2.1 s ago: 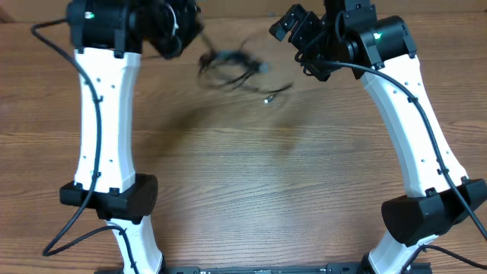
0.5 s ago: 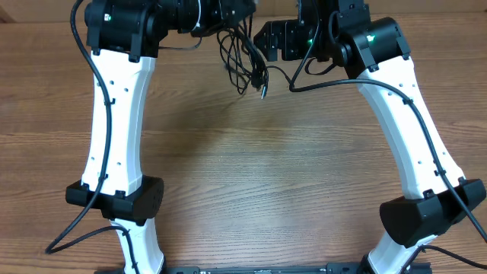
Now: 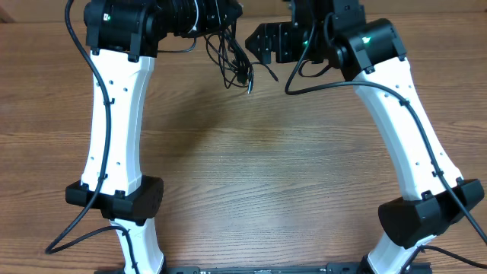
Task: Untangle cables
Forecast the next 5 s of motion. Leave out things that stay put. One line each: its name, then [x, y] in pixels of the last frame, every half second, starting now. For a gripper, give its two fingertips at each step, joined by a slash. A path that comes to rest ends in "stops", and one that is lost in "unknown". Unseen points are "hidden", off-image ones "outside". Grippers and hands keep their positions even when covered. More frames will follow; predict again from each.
tangled thin black cables: [236, 61] [251, 65] [324, 62] [281, 94] [207, 133] [207, 134] stops
thick black USB cable: [232, 53] [253, 55] [328, 57] [284, 92] [212, 135] stops
robot's left gripper: [241, 9]/[241, 9] [251, 12]/[251, 12] [167, 12]/[167, 12] [199, 25]/[199, 25] [195, 31]/[195, 31] [182, 44]/[205, 31] [179, 53]/[204, 41] [181, 54]/[208, 44] [187, 58]/[220, 51] stops
robot's right gripper: [248, 47]/[279, 42] [254, 56]/[254, 56] [339, 38]/[339, 38] [270, 71]/[284, 69] [296, 90]/[334, 90] [233, 97]/[262, 107] [224, 136]/[244, 148] [223, 131]/[236, 137] [231, 132]/[231, 132] [222, 126]/[243, 132] [233, 134]/[233, 134]

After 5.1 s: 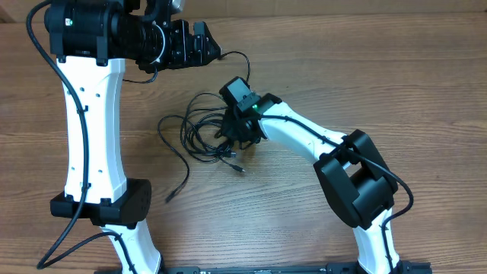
tangled thin black cables: [203, 135] [244, 107] [261, 82] [257, 93] [261, 87] [246, 80] [231, 72] [240, 78] [249, 84] [228, 99] [163, 123]
thick black USB cable: [208, 137] [254, 102] [266, 81] [268, 86] [269, 72] [250, 58] [231, 44] [227, 49] [223, 54] [187, 74] [118, 108]
robot's left gripper: [184, 58]/[219, 52] [160, 57]/[203, 52] [200, 35]/[233, 47] [255, 40]/[277, 65] [268, 47]/[268, 48] [176, 47]/[177, 47] [198, 30]/[198, 30] [220, 20]/[221, 20] [209, 31]/[209, 31] [91, 36]/[91, 36] [45, 61]/[45, 61]
robot's right gripper: [233, 132]/[233, 132] [262, 60]/[262, 60] [272, 42]/[272, 42] [279, 42]/[279, 42] [286, 49]/[286, 49] [333, 52]/[345, 54] [302, 54]/[319, 66] [271, 46]/[281, 59] [276, 66]/[276, 66] [360, 60]/[360, 60] [438, 64]/[438, 64]

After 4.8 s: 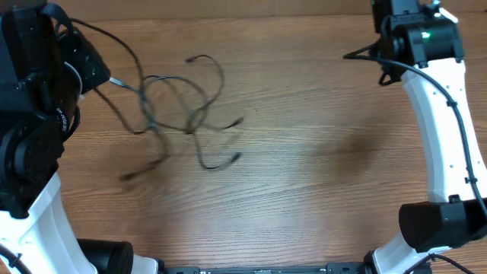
tangled thin black cables: [186, 116] [127, 133] [116, 158] [119, 159] [144, 144] [197, 122] [212, 120] [262, 111] [255, 116] [247, 142] [263, 150]
thick black USB cable: [135, 99] [91, 121] [91, 141] [96, 143] [142, 106] [211, 74] [235, 65] [289, 74] [284, 98] [283, 121] [303, 124]
robot's left gripper: [70, 50]/[70, 50] outside [9, 75]/[9, 75] [11, 74]/[11, 74] [85, 27]/[86, 26] outside outside outside outside outside outside
robot's right gripper: [407, 61]/[407, 61] [466, 74]/[466, 74] [349, 50]/[349, 50] [273, 73]/[284, 75] [242, 80]/[284, 86] [234, 74]/[276, 81] [230, 83]/[266, 89] [298, 75]/[300, 75] [303, 87]/[305, 88] [291, 118]/[321, 119] [258, 65]/[298, 70]

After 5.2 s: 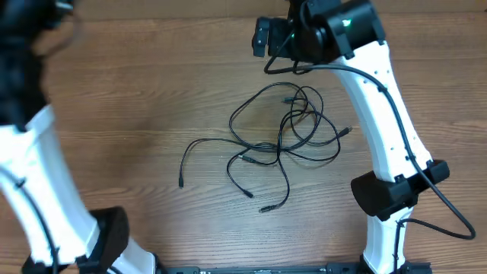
tangled thin black cables: [263, 148] [263, 148] [263, 148] [263, 148] [263, 148] [263, 148] [262, 148] [261, 142] [259, 137] stops
thick black USB cable: [304, 122] [304, 122] [304, 122] [304, 122] [304, 122] [304, 122] [303, 122] [298, 117] [292, 112] [289, 109] [289, 109]
robot's left gripper: outside [235, 42]/[271, 39] [264, 90]/[297, 98] [280, 102]/[309, 117] [274, 104]/[300, 118] [274, 97]/[301, 111] [269, 96]/[295, 111] [263, 105]/[287, 120] [243, 95]/[266, 110] [236, 100]/[260, 108] [260, 94]/[285, 97]
robot's right gripper: [257, 46]/[298, 51] [313, 25]/[368, 26] [335, 33]/[394, 34] [329, 36]/[387, 35] [323, 38]/[380, 37] [315, 55]/[368, 53] stops

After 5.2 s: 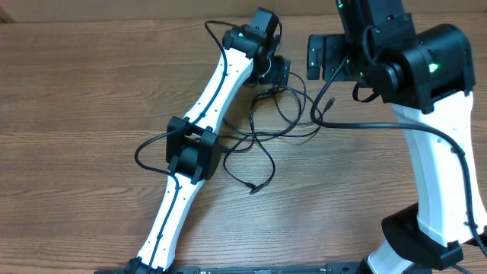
tangled thin black cables: [259, 134] [259, 134] [259, 134] [259, 134] [259, 134] [259, 134] [260, 133] [260, 132] [247, 115] [187, 107] [186, 112]
thick black USB cable: [289, 109] [289, 109] [289, 109] [288, 109] [288, 109] [288, 109] [289, 106] [287, 99] [251, 70] [213, 61] [188, 38]
robot's left gripper: [264, 77]/[289, 78] [286, 65]/[312, 75] [288, 57]/[302, 81] [287, 67]/[298, 93] [286, 64]/[295, 93] [281, 64]/[287, 93] [267, 59]/[273, 88] [292, 68]/[292, 68] [240, 9]/[240, 9] outside outside
robot's right gripper: [315, 58]/[368, 56] [320, 59]/[373, 59] [322, 58]/[375, 59] [323, 58]/[375, 59] [323, 58]/[375, 59] [323, 58]/[376, 58] [323, 58]/[376, 58] [323, 58]/[375, 58] [326, 58]/[372, 60] [298, 61]/[339, 63] [285, 69]/[323, 70]

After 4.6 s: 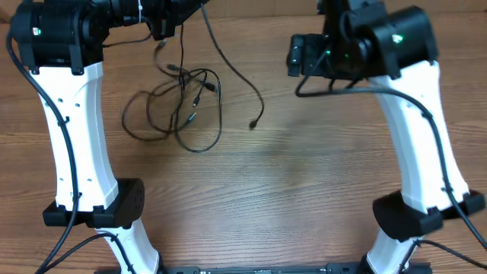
tangled thin black cables: [175, 108] [189, 113] [190, 116] [190, 116] [190, 116] [190, 116] [190, 116] [190, 116] [190, 116] [194, 116] [196, 116]
thick black USB cable: [209, 61] [183, 32] [195, 49] [222, 56] [241, 71] [235, 67] [235, 63] [255, 58] [293, 49] hidden hidden
robot's left gripper: outside outside outside outside outside outside outside outside [205, 16]/[247, 8] [260, 37]/[308, 60] [254, 38]/[301, 61]
robot's right gripper: [291, 64]/[331, 66] [286, 70]/[324, 71] [281, 61]/[320, 59] [299, 42]/[308, 41] [258, 52]/[293, 43] [259, 45]/[295, 29] [234, 49]/[265, 29] [245, 42]/[245, 42] outside outside outside

